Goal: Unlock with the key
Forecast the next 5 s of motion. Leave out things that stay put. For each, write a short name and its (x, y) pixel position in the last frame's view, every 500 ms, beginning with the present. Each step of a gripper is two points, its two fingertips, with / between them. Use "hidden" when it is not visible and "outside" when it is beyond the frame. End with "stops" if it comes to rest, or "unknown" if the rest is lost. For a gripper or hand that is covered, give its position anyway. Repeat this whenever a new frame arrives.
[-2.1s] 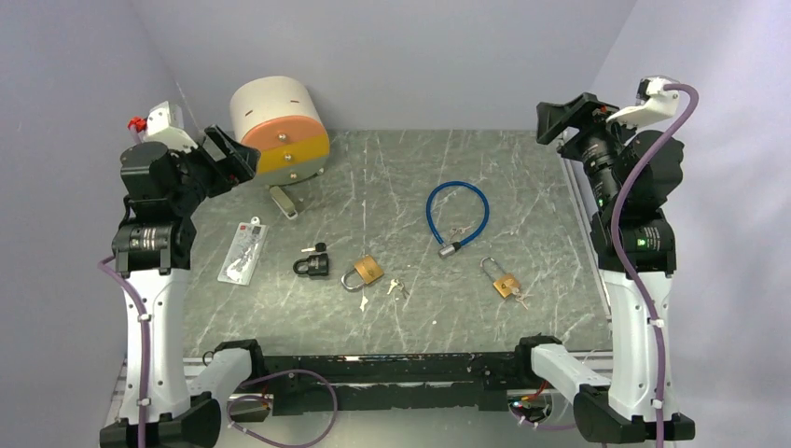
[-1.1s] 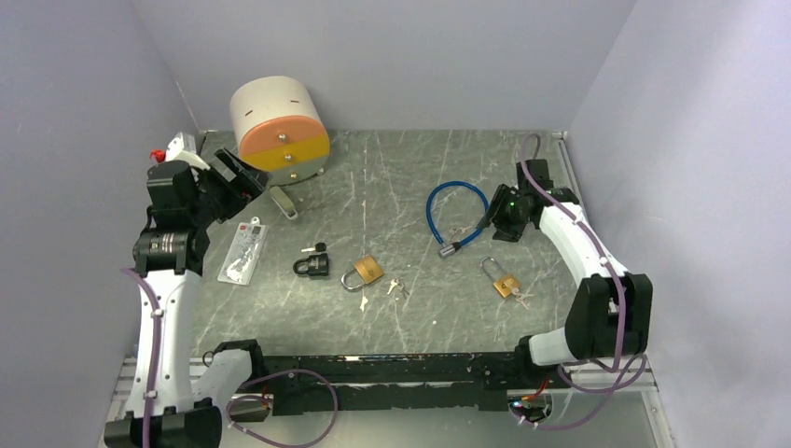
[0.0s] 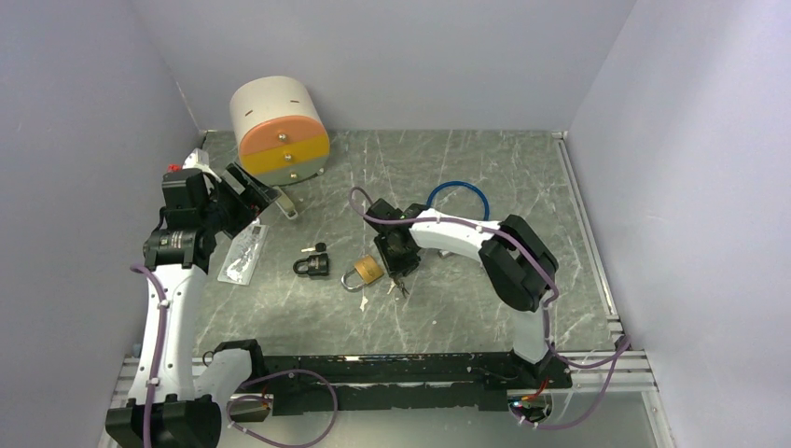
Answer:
small silver keys on a ring: (397, 287) (398, 289) (392, 288) (379, 273) (363, 257) (360, 250) (362, 249) (362, 247) (360, 238) (357, 222) (354, 200)
robot's left gripper: (255, 214)/(277, 192) (256, 217)/(278, 195) (278, 239)/(295, 217) (317, 268)/(321, 243) (352, 272)/(353, 241) (364, 251)/(364, 250) (363, 262)/(364, 244) (366, 254)/(366, 243) (365, 249)/(365, 249) (353, 210)/(353, 210) (357, 187)/(357, 187)
robot's right gripper: (394, 278)/(403, 274) (396, 281)/(397, 280) (391, 278)/(391, 278) (381, 266)/(381, 266) (361, 244)/(361, 244) (360, 242)/(360, 242) (364, 242)/(364, 242) (362, 239)/(362, 239) (363, 243)/(365, 243) (357, 221)/(369, 224) (351, 187)/(355, 189)

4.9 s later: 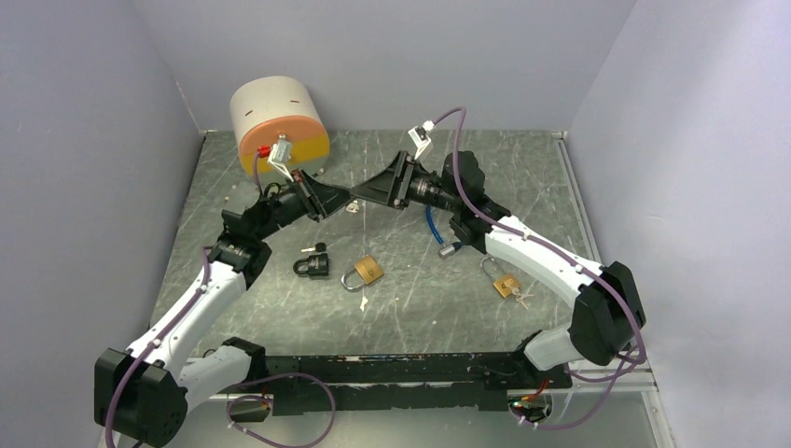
small silver keys on a ring: (353, 203) (355, 192) (357, 191) (359, 195) stops
robot's left gripper: (356, 191)/(356, 191) (358, 177)/(358, 177) (357, 172)/(359, 173) (357, 175)/(360, 175) (362, 183)/(363, 182) (359, 184)/(361, 183) (361, 188)/(362, 188) (362, 187)/(362, 187) (348, 185)/(348, 185) (355, 185)/(362, 181) (364, 182)/(364, 182)
robot's right gripper: (351, 190)/(358, 193) (353, 188)/(355, 188) (357, 186)/(357, 186) (361, 195)/(361, 195) (361, 197)/(361, 197) (364, 198)/(364, 198) (364, 199)/(364, 199) (364, 200)/(364, 200) (371, 182)/(371, 182) (369, 188)/(369, 188) (367, 192)/(368, 192)

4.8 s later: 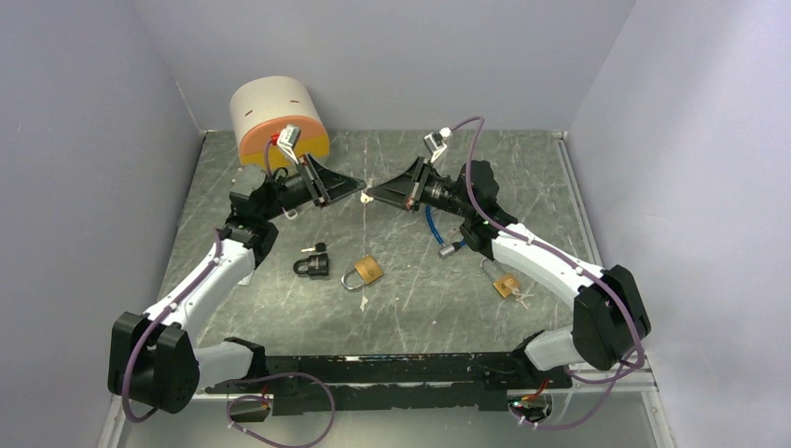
small silver keys on a ring: (366, 196) (361, 196) (358, 190) (356, 185) (354, 183) (380, 207) (400, 237) (405, 245) (412, 249) (418, 254) (421, 253)
robot's left gripper: (364, 183)/(364, 182) (355, 181)/(355, 181) (357, 172)/(357, 172) (357, 164)/(357, 164) (356, 159)/(356, 159) (321, 184)/(341, 174) (357, 274)/(378, 259) (351, 280)/(374, 266) (366, 255)/(387, 248) (364, 252)/(379, 247) (382, 250)/(382, 250)
robot's right gripper: (368, 191)/(368, 191) (376, 184)/(386, 191) (362, 178)/(365, 175) (356, 179)/(356, 178) (353, 177)/(353, 177) (387, 198)/(387, 198) (401, 240)/(401, 240) (405, 242)/(405, 242) (414, 243)/(414, 243) (419, 248)/(419, 248) (421, 248)/(421, 248)

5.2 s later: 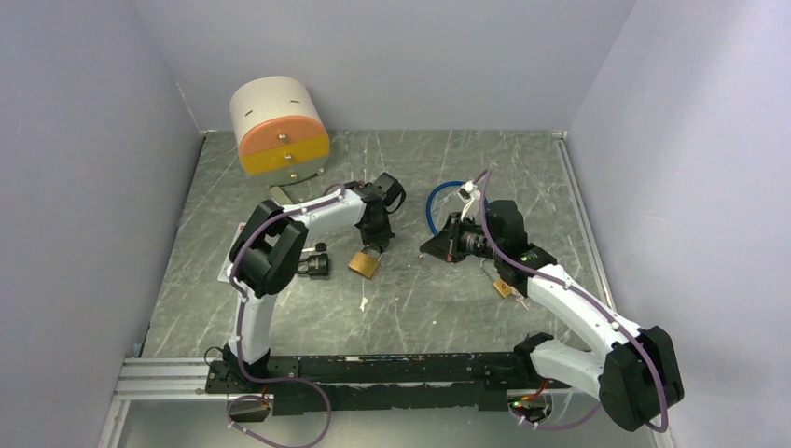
large brass padlock: (366, 261) (378, 251) (384, 252) (384, 252) (392, 246) (389, 204) (388, 207) stops
robot's left gripper: (383, 250)/(383, 250) (381, 239)/(381, 239) (373, 247)/(383, 246) (380, 251)/(397, 248) (393, 249)/(394, 249) (385, 206)/(386, 206) (381, 209)/(381, 210) stops

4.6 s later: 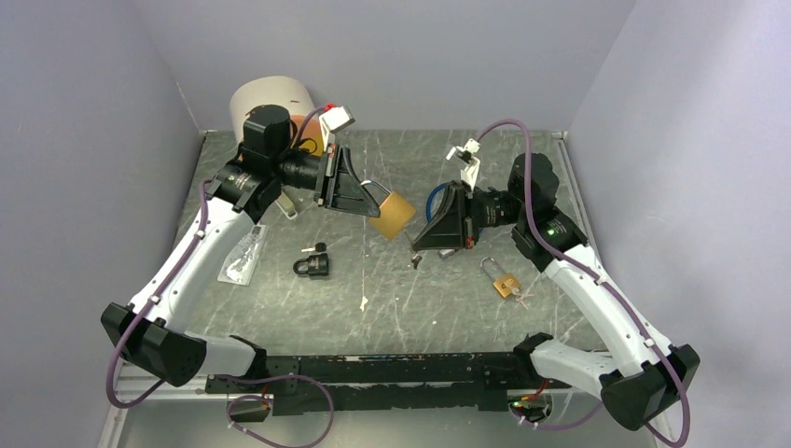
large brass padlock: (388, 210) (387, 212) (386, 214) (384, 217) (381, 218) (384, 216) (384, 207) (379, 193) (376, 182) (381, 166) (383, 163)
small silver keys on a ring: (414, 255) (412, 252) (409, 249) (409, 250) (408, 248) (405, 239) (405, 233) (400, 218) (397, 206) (402, 183) (407, 183)
robot's left gripper: (380, 211)/(380, 211) (379, 214)/(379, 214) (377, 215)/(377, 215) (377, 217)/(377, 217) (373, 220)/(373, 220) (378, 218)/(378, 218) (380, 208)/(380, 209) (385, 197)/(385, 197) (383, 184)/(384, 185) (387, 166)/(388, 168) (389, 163)/(389, 166)
robot's right gripper: (413, 244)/(413, 244) (412, 241)/(412, 241) (410, 241)/(410, 241) (410, 241)/(410, 241) (407, 238)/(407, 238) (403, 228)/(403, 228) (400, 219)/(400, 219) (396, 202)/(396, 202) (394, 191)/(394, 191) (398, 170)/(398, 170) (412, 165)/(405, 176)

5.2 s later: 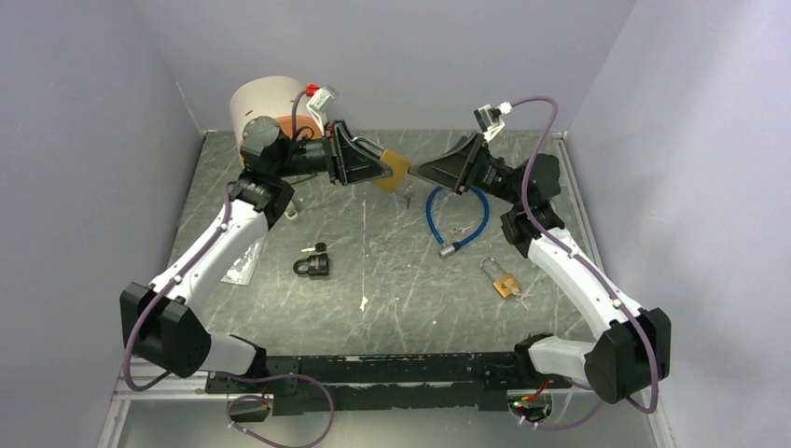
large brass padlock: (384, 166) (383, 166) (382, 195) (389, 208) (387, 213) (378, 210) (369, 207) stops
small silver keys on a ring: (408, 192) (405, 189) (409, 193) (411, 202) (406, 205) (395, 203) (385, 202) stops
robot's left gripper: (392, 168)/(392, 169) (393, 168)/(392, 169) (378, 154)/(379, 158) (360, 183)/(371, 181) (354, 229)/(364, 226) (324, 244)/(341, 239) (319, 241)/(338, 235) (314, 236)/(337, 229) stops
robot's right gripper: (411, 168)/(409, 168) (394, 167)/(394, 166) (393, 177)/(393, 176) (396, 193)/(397, 193) (391, 192)/(392, 194) (383, 216)/(386, 220) (371, 192)/(373, 195) (380, 174)/(393, 185) (453, 185)/(467, 189) (450, 234)/(461, 236) (452, 231)/(460, 232)

